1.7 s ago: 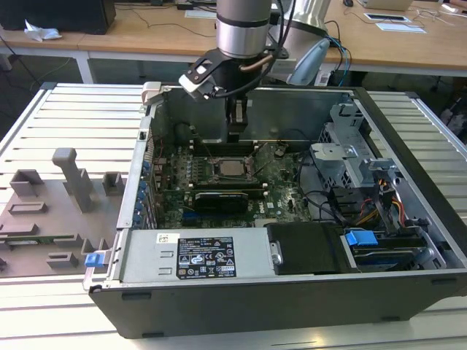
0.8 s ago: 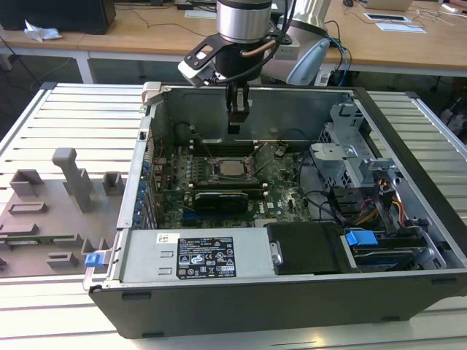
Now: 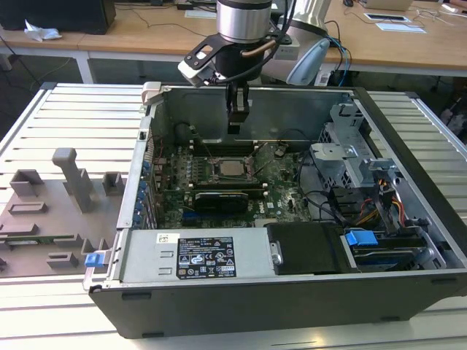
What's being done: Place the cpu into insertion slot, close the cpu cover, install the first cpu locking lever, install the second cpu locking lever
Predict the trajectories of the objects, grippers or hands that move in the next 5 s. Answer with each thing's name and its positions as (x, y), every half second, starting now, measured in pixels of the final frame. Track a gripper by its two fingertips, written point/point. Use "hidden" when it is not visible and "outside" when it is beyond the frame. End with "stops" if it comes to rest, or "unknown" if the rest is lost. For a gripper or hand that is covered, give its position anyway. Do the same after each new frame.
gripper: (234, 135)/(234, 134) (235, 135)/(235, 134) (242, 135)/(242, 134) (250, 135)/(250, 134) (258, 135)/(258, 134) (263, 135)/(263, 134) (266, 135)/(266, 134) (270, 135)/(270, 134) (272, 135)/(272, 134) (273, 136)/(272, 135) (276, 137)/(276, 136)

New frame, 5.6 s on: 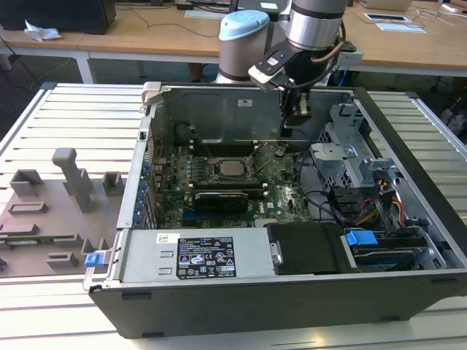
gripper: (285, 137)/(285, 136) (291, 137)/(291, 137) (296, 137)/(296, 137) (298, 138)/(298, 138) (296, 143)/(296, 142) (289, 146)/(289, 146) (285, 148)/(285, 147) (285, 148)/(285, 148) stops

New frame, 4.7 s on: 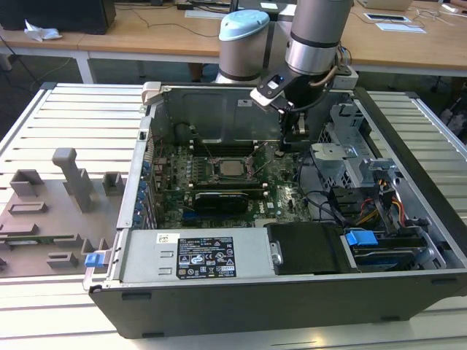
gripper: (284, 151)/(284, 151) (284, 152)/(283, 152) (283, 153)/(283, 153) (283, 155)/(283, 154) (282, 156)/(282, 156) (282, 158)/(282, 158) (281, 160)/(281, 159) (275, 160)/(275, 160) (270, 160)/(270, 160) (267, 160)/(267, 160) (264, 160)/(264, 160)

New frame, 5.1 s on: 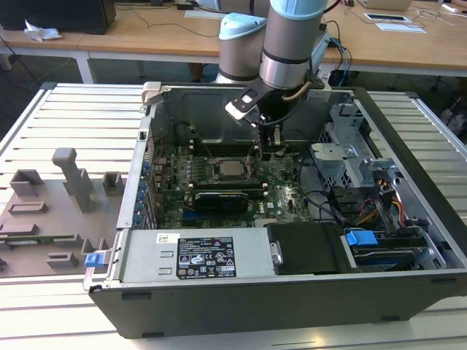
metal CPU socket cover: (252, 157) (252, 157) (251, 157) (250, 157) (247, 158) (244, 159) (241, 159) (238, 160) (234, 163) (233, 166) (232, 167)
gripper: (264, 160)/(264, 160) (262, 160)/(262, 160) (261, 161)/(260, 160) (258, 161)/(258, 161) (256, 161)/(256, 161) (256, 158)/(256, 158) (254, 159)/(254, 158) (239, 162)/(239, 162) (227, 164)/(227, 164) (220, 165)/(220, 165) (218, 167)/(218, 167)

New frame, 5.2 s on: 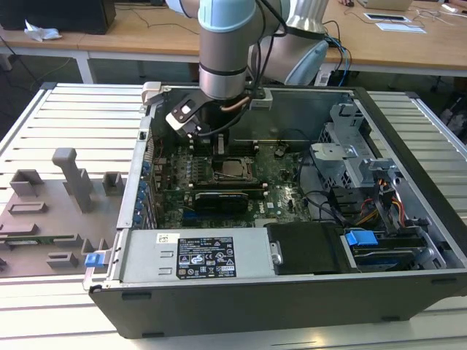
gripper: (218, 168)/(218, 168) (219, 168)/(219, 168) (228, 168)/(228, 168) (240, 167)/(240, 167) (241, 160)/(241, 160) (241, 154)/(241, 154) (242, 148)/(242, 147) (243, 144)/(243, 144) (243, 140)/(243, 140) (244, 136)/(244, 135) (244, 132)/(244, 131)

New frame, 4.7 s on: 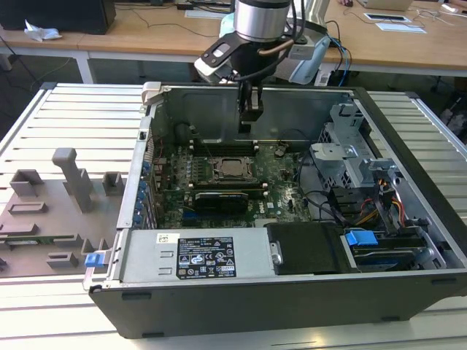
gripper: (244, 133)/(244, 133) (244, 130)/(244, 130) (245, 127)/(245, 127) (245, 123)/(245, 122) (246, 117)/(246, 116) (237, 115)/(237, 114) (231, 114)/(231, 114) (226, 114)/(226, 114) (222, 114)/(222, 114) stops

